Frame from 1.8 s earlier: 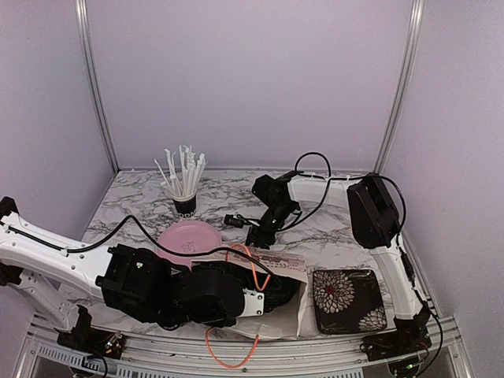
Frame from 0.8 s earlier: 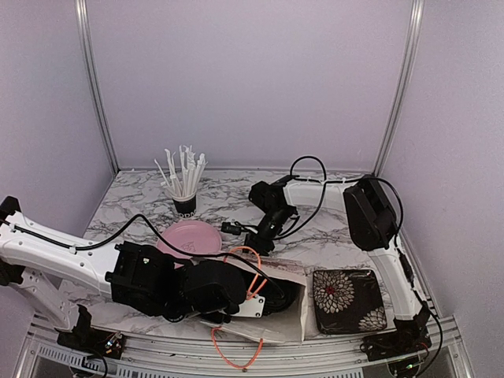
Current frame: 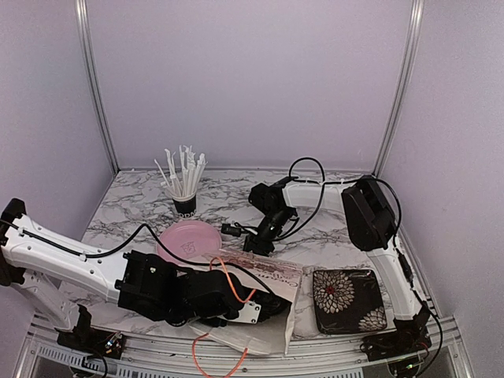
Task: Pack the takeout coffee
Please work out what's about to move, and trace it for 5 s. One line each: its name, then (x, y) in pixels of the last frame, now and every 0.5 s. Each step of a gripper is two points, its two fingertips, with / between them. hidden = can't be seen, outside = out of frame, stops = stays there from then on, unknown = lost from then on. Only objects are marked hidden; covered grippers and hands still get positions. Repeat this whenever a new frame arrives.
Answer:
white paper bag with orange handles: (247, 296) (246, 296) (244, 295) (242, 295) (239, 297) (234, 303) (231, 302) (233, 289) (239, 282) (240, 279) (238, 269)
coffee cup with black lid: (272, 293) (272, 293) (271, 293) (268, 293) (265, 296) (262, 304) (260, 308) (259, 299) (265, 291) (268, 288) (262, 279)
coffee cup with black lid: hidden hidden hidden hidden hidden hidden hidden (223, 295) (227, 289) (229, 287) (224, 280)
robot's left gripper: (236, 275)/(229, 303) (235, 270)/(231, 299) (234, 269)/(232, 299) (232, 270)/(234, 300) (232, 269)/(235, 299) (223, 277)/(226, 309) (218, 284)/(220, 315) (223, 279)/(226, 309) (235, 274)/(238, 303) (233, 270)/(238, 300) (232, 262)/(241, 297)
robot's right gripper: (244, 269)/(243, 263) (244, 270)/(243, 265) (245, 272)/(243, 267) (243, 274)/(241, 270) (242, 278)/(238, 274) (235, 298)/(230, 295) (237, 279)/(235, 275) (257, 241)/(253, 235) (268, 251)/(262, 246) (272, 245)/(265, 240) (273, 242)/(267, 236)

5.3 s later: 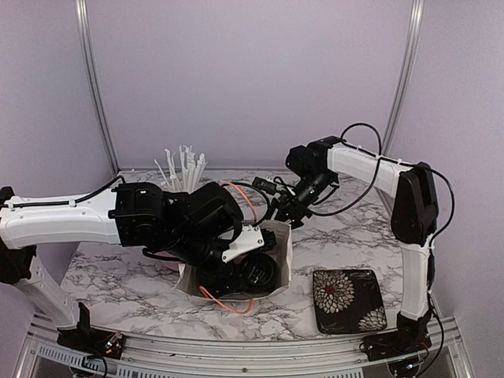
white paper bag with orange handles: (237, 262) (239, 254) (242, 249) (245, 246) (244, 255) (240, 273) (241, 282) (243, 303) (239, 307) (239, 285) (243, 247)
coffee cup with black lid: (258, 272) (260, 266) (261, 262) (261, 258) (260, 263) (260, 274) (260, 276) hidden hidden (253, 282) (254, 261)
coffee cup with black lid: (220, 275) (222, 267) (222, 262) (223, 258) (222, 264) (220, 275) (220, 279) (220, 289) hidden (215, 283) (217, 262)
robot's left gripper: (234, 254)/(244, 289) (241, 231)/(253, 262) (239, 207)/(252, 228) (235, 198)/(249, 215) (187, 149)/(207, 171) (162, 152)/(195, 172) (151, 158)/(186, 172) (159, 164)/(192, 177) (161, 166)/(193, 178) (160, 164)/(192, 176) (153, 159)/(185, 170)
robot's right gripper: (271, 234)/(266, 227) (271, 219)/(268, 212) (282, 183)/(278, 170) (261, 192)/(256, 183) (255, 208)/(255, 208) (252, 255)/(252, 255) (251, 266)/(251, 266) (254, 339)/(254, 338) (243, 323)/(243, 322) (241, 262)/(241, 262) (249, 194)/(249, 194)

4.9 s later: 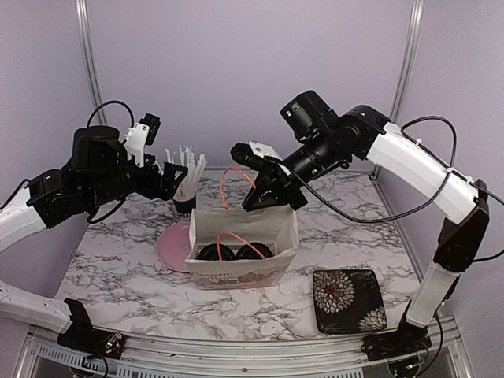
white paper bag with orange handles: (242, 250) (246, 235) (247, 235) (248, 235) (251, 234) (265, 232) stops
pink round plate: (189, 245) (189, 245) (189, 245) (187, 245) (187, 247) (184, 254) stops
robot's left gripper: (154, 160)/(186, 171) (154, 162)/(186, 173) (158, 168)/(188, 180) (164, 222)/(184, 232) (184, 242)/(201, 250) (201, 246)/(217, 253) (201, 239)/(219, 247) (158, 185)/(181, 188) (138, 162)/(158, 158) (141, 163)/(159, 157) (150, 165)/(162, 161)
robot's right gripper: (245, 207)/(245, 207) (254, 180)/(254, 180) (253, 176)/(253, 176) (252, 179)/(252, 179) (253, 180)/(253, 180) (257, 185)/(257, 185) (259, 184)/(259, 184) (268, 179)/(268, 165) (324, 164)/(326, 147) (344, 196)/(349, 184) (342, 201)/(347, 188)

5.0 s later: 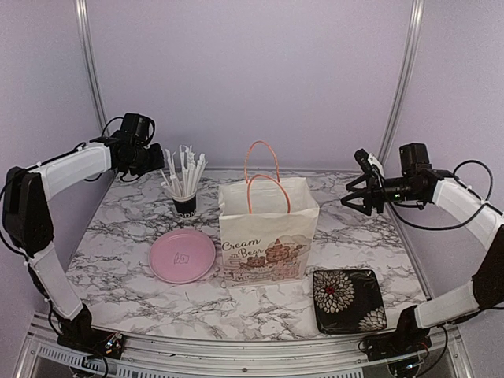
white paper-wrapped straw: (172, 186) (165, 173) (145, 140) (179, 140) (244, 168) (285, 196) (266, 219) (247, 225) stops
robot's left gripper: (151, 165)/(162, 161) (150, 154)/(150, 154) (116, 104)/(116, 104) (162, 92)/(162, 92) (233, 114)/(233, 114) (280, 155)/(280, 155) (238, 156)/(258, 158) (157, 156)/(178, 155) (146, 177)/(163, 176) (156, 186)/(166, 186) (161, 184)/(161, 184)
robot's right gripper: (342, 201)/(347, 188) (341, 201)/(346, 188) (341, 203)/(346, 190) (340, 205)/(345, 192) (342, 206)/(346, 193) (341, 207)/(346, 194) (341, 209)/(345, 196) (340, 211)/(344, 198) (339, 212)/(344, 199) (339, 215)/(343, 203) (338, 216)/(342, 204)

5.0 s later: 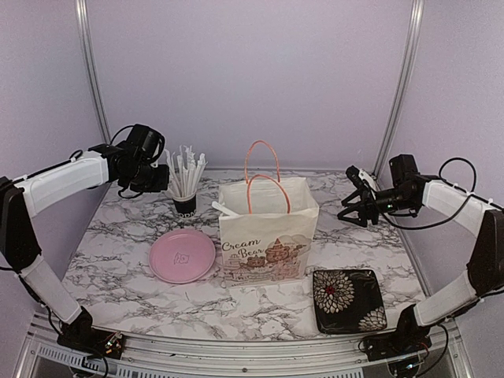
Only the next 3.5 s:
white paper-wrapped straw: (176, 196) (171, 178) (150, 134) (191, 126) (242, 158) (263, 192) hidden hidden
robot's left gripper: (161, 184)/(161, 184) (152, 169)/(152, 169) (122, 135)/(122, 135) (141, 120)/(141, 120) (189, 145)/(189, 145) (230, 179)/(230, 179) (229, 172)/(242, 179) (159, 127)/(190, 137)
robot's right gripper: (339, 216)/(343, 204) (338, 216)/(342, 204) (338, 217)/(342, 205) (338, 217)/(342, 205) (338, 218)/(342, 205) (338, 218)/(342, 206) (338, 219)/(342, 206) (347, 177)/(357, 160)

